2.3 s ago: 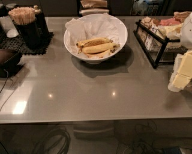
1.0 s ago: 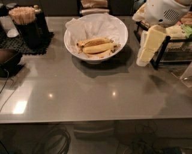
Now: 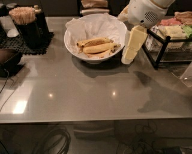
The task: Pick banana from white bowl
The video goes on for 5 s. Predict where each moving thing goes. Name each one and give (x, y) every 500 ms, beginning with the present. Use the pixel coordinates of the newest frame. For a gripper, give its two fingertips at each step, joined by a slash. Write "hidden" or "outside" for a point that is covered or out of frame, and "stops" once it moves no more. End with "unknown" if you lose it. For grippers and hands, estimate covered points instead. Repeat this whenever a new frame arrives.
robot gripper: (126, 62)/(120, 19) (117, 61)/(112, 21) (110, 53)/(105, 15) (105, 44)/(101, 11) (103, 39)/(100, 16) (101, 39)/(99, 19) (100, 45)/(99, 21) (100, 49)/(99, 27) (100, 51)/(99, 31) (100, 53)/(99, 35) (100, 55)/(99, 39)

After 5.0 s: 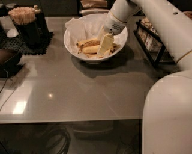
robot gripper: (100, 55)/(99, 39) (100, 55)/(99, 40) (100, 54)/(100, 42) (101, 54)/(100, 41) (101, 54)/(101, 41) (97, 50)/(97, 37) (96, 50)/(96, 38) (96, 51)/(96, 41) (96, 53)/(96, 43) (97, 53)/(97, 43) (98, 52)/(98, 44)

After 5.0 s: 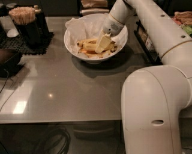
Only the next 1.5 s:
yellow banana: (100, 47) (103, 44) (106, 38) (109, 33)
robot gripper: (98, 52)/(98, 44) (101, 49)/(101, 41) (103, 43)/(104, 34) (106, 37)/(106, 29)

